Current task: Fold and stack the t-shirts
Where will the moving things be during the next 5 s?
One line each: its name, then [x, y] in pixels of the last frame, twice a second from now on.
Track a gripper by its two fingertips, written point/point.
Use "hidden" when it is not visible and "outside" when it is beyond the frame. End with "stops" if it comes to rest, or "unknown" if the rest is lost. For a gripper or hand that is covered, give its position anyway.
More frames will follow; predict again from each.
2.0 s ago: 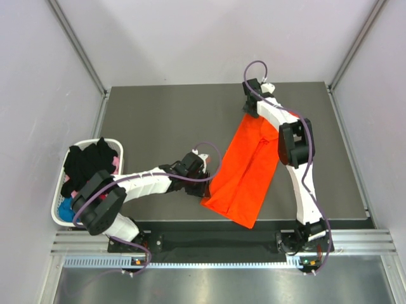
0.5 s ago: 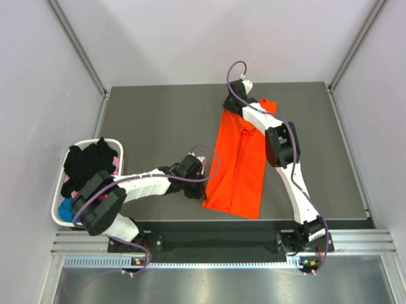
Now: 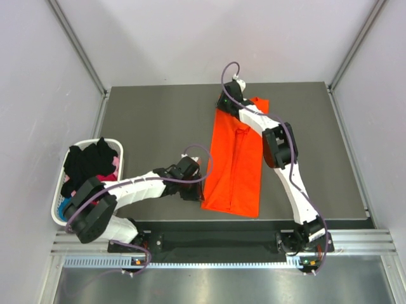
robot's left gripper: [200, 200]/[204, 200] [207, 187]/[210, 187] [216, 195]/[219, 195] [218, 198]/[222, 198] [220, 200]/[223, 200] [221, 200]/[224, 201] [221, 200]/[224, 201] [221, 200]/[225, 201] [221, 202]/[225, 203] [225, 196]/[230, 197] [226, 198]/[228, 199]
robot's right gripper: [216, 105]/[220, 106] [234, 96]/[240, 98] [250, 117]/[253, 118] [255, 106]/[259, 108] [254, 110]/[259, 112] [254, 111]/[260, 112] [257, 111]/[257, 111] [259, 112]/[259, 112] [260, 112]/[260, 112] [261, 108]/[261, 108] [264, 108]/[265, 108]

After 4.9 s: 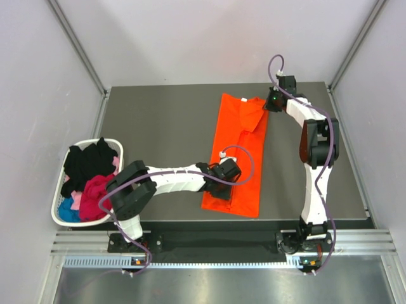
orange t-shirt: [237, 156] [237, 156] [237, 156] [237, 156] [237, 156] [237, 156] [238, 156] [239, 157] [240, 151] [240, 143] [241, 138]
robot's left gripper: [225, 198]/[228, 199] [226, 200]/[230, 201] [205, 160]/[211, 160] [192, 191]/[199, 191] [197, 198]/[204, 198] [198, 204]/[204, 204] [203, 206]/[204, 206] [208, 210]/[208, 210] [219, 195]/[219, 195] [220, 164]/[220, 164] [222, 143]/[222, 143]
robot's right gripper: [264, 108]/[264, 108] [261, 111]/[265, 112] [269, 107]/[277, 110] [258, 181]/[266, 185] [256, 207]/[263, 211] [251, 210]/[257, 214] [257, 213]/[258, 214] [262, 214]/[262, 214] [258, 199]/[258, 199] [260, 166]/[260, 166] [264, 152]/[264, 152]

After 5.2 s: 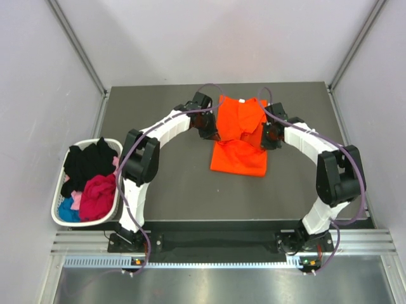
orange t-shirt: [241, 136] [240, 134] [240, 132] [240, 131] [240, 132] [240, 132] [240, 132] [240, 133] [240, 143] [242, 150] [242, 150]
robot's left gripper: [219, 139]/[219, 139] [220, 134]/[220, 134] [220, 127]/[220, 127] [214, 122]/[219, 120] [203, 140]/[209, 138] [208, 154]/[213, 153] [211, 155]/[214, 155] [213, 158]/[213, 158] [211, 173]/[211, 173] [210, 165]/[214, 164] [212, 152]/[216, 152]
robot's right gripper: [264, 148]/[264, 148] [263, 137]/[263, 137] [263, 134]/[263, 134] [261, 129]/[264, 130] [265, 137]/[271, 138] [260, 158]/[266, 160] [259, 162]/[265, 163] [262, 164]/[262, 164] [265, 177]/[265, 177] [266, 180]/[271, 182] [269, 155]/[275, 156]

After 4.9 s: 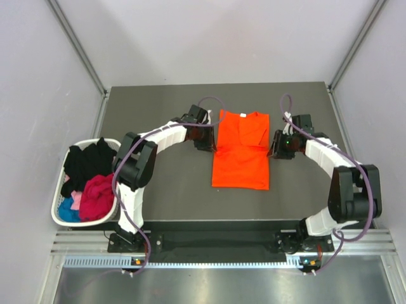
robot's left gripper: [212, 151]/[216, 151] [212, 147]/[216, 148] [216, 146]/[217, 146] [218, 143]/[218, 143] [219, 143]/[219, 143] [213, 139]/[216, 139] [218, 136]/[221, 136] [223, 172]/[225, 172] [222, 170]/[224, 171] [227, 172]/[229, 172] [220, 174]/[222, 174]
robot's right gripper: [268, 155]/[274, 157] [270, 150]/[275, 151] [266, 149]/[271, 150] [266, 149]/[267, 149] [269, 147]/[269, 147] [270, 148]/[274, 149] [270, 150]/[270, 150] [260, 173]/[260, 173] [263, 174]/[263, 174] [254, 175]/[255, 175] [261, 185]/[261, 185]

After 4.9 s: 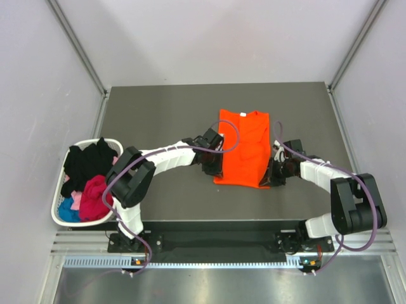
robot's left gripper: [220, 176]/[222, 176] [228, 167]/[230, 167] [227, 174]/[229, 174] [224, 177]/[226, 177] [210, 172]/[221, 171] [207, 185]/[215, 182] [211, 182]/[217, 180] [213, 184]/[217, 182] [215, 183]/[215, 183] [218, 184]/[218, 184] [219, 187]/[219, 187]
robot's right gripper: [260, 184]/[260, 184] [258, 177]/[258, 177] [240, 179]/[240, 179] [245, 179]/[246, 180] [261, 181]/[266, 184] [269, 184]/[274, 188] [269, 187]/[273, 191] [269, 186]/[271, 189] [273, 186]/[273, 186] [277, 186]/[277, 186] [282, 190]/[282, 190]

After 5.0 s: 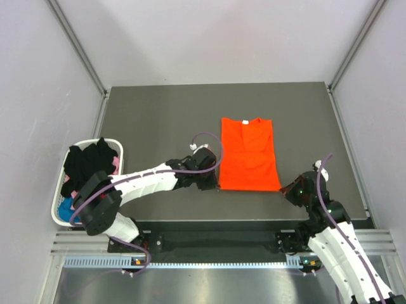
orange t-shirt: [248, 155] [248, 152] [249, 150] [249, 146] [247, 139] stops
robot's left gripper: [219, 186]/[219, 186] [222, 188]/[222, 188] [224, 156]/[224, 156] [221, 131]/[221, 131] [223, 117]/[223, 117] [224, 114]/[224, 114] [222, 109]/[225, 108] [211, 133]/[216, 132] [219, 140]/[222, 140] [223, 147]/[223, 147] [219, 137]/[223, 136]
robot's right gripper: [282, 190]/[282, 190] [287, 189]/[287, 189] [286, 165]/[286, 165] [278, 133]/[278, 133] [270, 123]/[270, 123] [270, 121]/[270, 121] [274, 117]/[277, 120] [271, 132]/[278, 135] [267, 144]/[275, 147] [269, 152]/[270, 153] [268, 146]/[274, 149]

